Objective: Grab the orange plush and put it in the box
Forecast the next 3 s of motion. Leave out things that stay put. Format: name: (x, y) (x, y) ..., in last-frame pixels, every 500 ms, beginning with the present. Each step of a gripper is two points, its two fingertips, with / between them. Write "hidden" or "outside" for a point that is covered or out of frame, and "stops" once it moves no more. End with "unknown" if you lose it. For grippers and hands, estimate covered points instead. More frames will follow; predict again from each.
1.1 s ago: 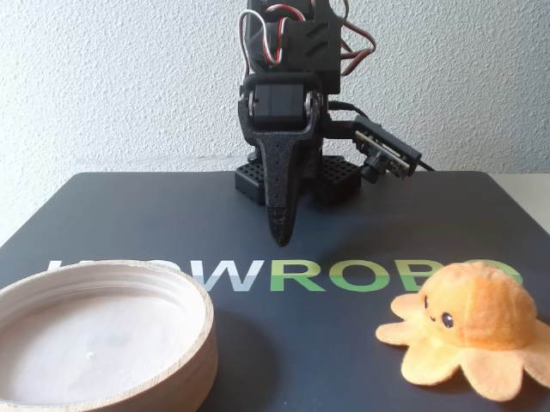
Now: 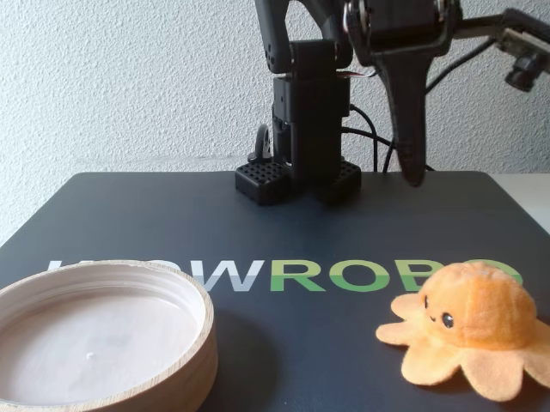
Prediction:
orange octopus plush: (473, 328) (457, 328) (372, 329) (363, 333) (363, 333) (345, 229) (134, 212)
black gripper: (415, 187)/(412, 182) (481, 270)/(476, 264) (438, 325)/(435, 318) (369, 263)/(367, 256) (339, 345)/(365, 304) (326, 241)/(338, 228) (103, 210)/(129, 198)

